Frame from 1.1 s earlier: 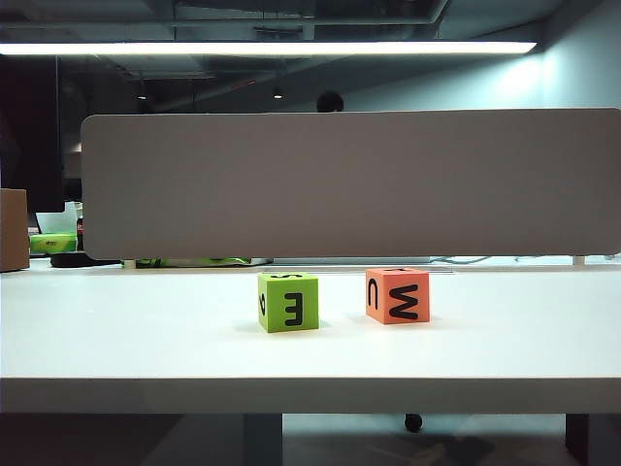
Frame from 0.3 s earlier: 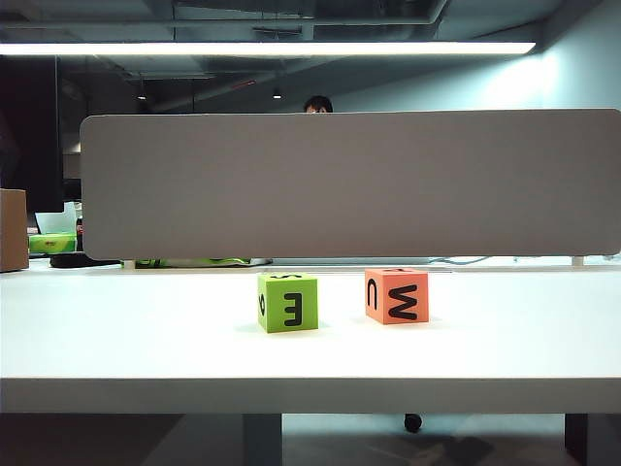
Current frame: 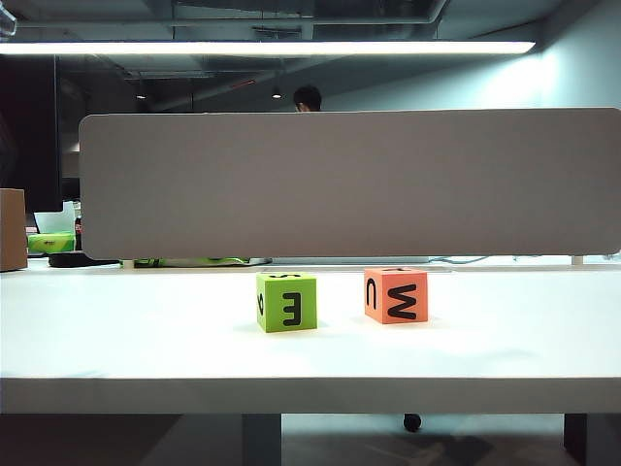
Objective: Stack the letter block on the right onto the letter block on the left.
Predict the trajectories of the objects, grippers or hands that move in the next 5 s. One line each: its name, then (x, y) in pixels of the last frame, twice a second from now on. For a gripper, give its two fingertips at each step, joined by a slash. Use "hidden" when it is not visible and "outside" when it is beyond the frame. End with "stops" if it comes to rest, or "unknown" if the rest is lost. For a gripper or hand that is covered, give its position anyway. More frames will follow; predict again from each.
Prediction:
orange letter block: (398, 296) (398, 296) (398, 296) (389, 283) (346, 256) (289, 236) (289, 251) stops
black robot gripper: outside (372, 173)/(420, 183) (363, 257)/(421, 256) (361, 276)/(413, 271) (323, 254)/(368, 247) (266, 235)/(313, 226) (257, 246)/(316, 242) (259, 209)/(310, 207) (280, 138)/(301, 138) outside outside

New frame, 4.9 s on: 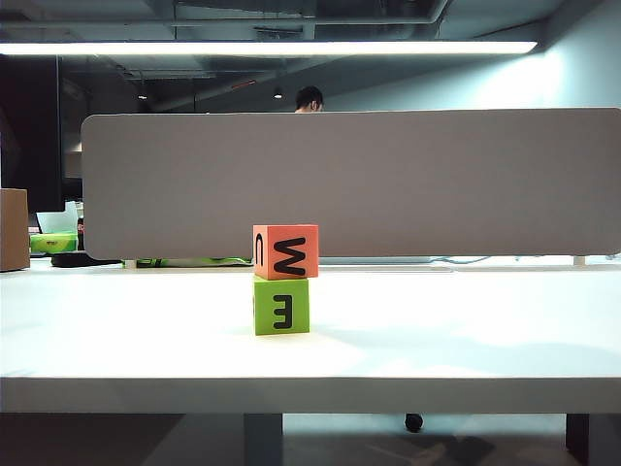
black robot gripper: outside outside outside outside outside outside (397, 86)/(405, 99) (421, 63)/(427, 75) outside outside outside

